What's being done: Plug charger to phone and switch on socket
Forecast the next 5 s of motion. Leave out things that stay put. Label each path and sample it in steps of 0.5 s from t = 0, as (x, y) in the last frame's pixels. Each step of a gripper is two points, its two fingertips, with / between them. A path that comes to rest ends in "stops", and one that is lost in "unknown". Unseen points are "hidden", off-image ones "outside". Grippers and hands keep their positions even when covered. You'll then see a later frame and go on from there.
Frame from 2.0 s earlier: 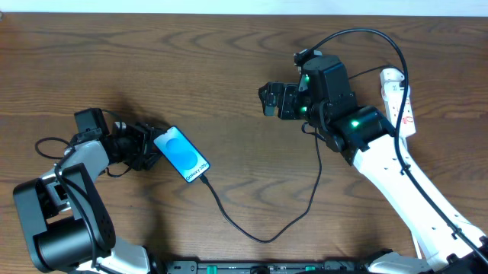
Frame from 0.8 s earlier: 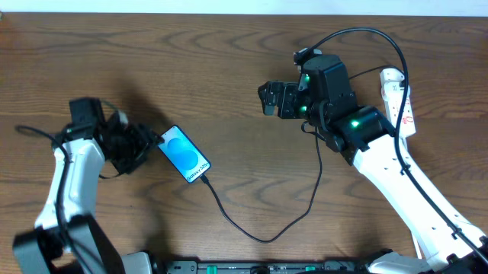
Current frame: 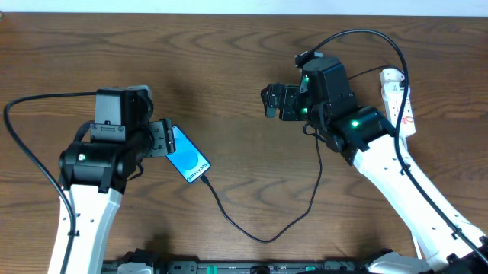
robot's right gripper: (263, 93)/(300, 95) (265, 98)/(301, 100) (270, 101)/(307, 102) (332, 105)/(364, 115) (393, 117)/(428, 136) (397, 113)/(432, 128) (402, 105)/(434, 114) (396, 103)/(424, 107) (395, 98)/(423, 101) (391, 94)/(419, 97) (387, 98)/(413, 101)

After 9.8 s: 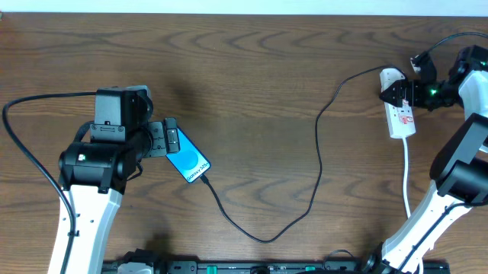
robot's right gripper: (381, 95)/(406, 98) (381, 95)/(406, 98) (381, 95)/(406, 99) (381, 96)/(405, 101) (381, 96)/(405, 100) (381, 94)/(406, 100) (410, 89)/(434, 101) (418, 93)/(447, 107) (429, 87)/(465, 101) stops

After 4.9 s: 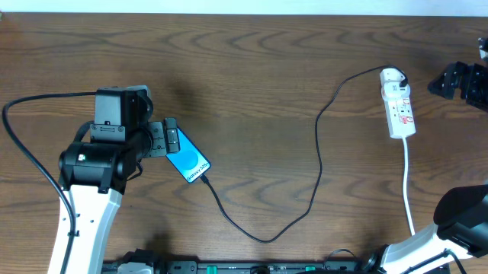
robot's left gripper: (132, 134)/(173, 131) (132, 134)/(173, 131) (132, 135)/(173, 132) (134, 141)/(174, 138) (135, 153)/(175, 150) (130, 157)/(171, 155) (133, 155)/(173, 154) (133, 150)/(173, 151) (121, 144)/(163, 144) (123, 146)/(164, 146) (131, 156)/(168, 154)

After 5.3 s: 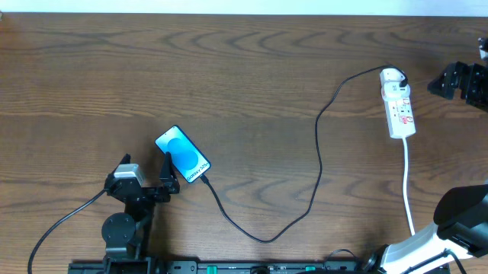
robot's right gripper: (431, 86)/(468, 99) (431, 86)/(468, 99) (431, 86)/(468, 99) (431, 86)/(468, 99) (431, 86)/(468, 99) (430, 75)/(469, 85) (369, 61)/(405, 58) (344, 68)/(380, 64) (339, 93)/(379, 83) (339, 127)/(380, 117) (340, 146)/(381, 137)

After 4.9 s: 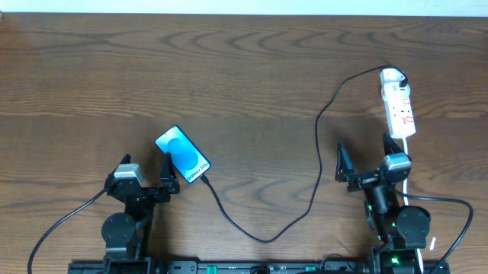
robot's right gripper: (340, 144)/(381, 135) (343, 151)/(384, 145) (348, 156)/(389, 154) stops

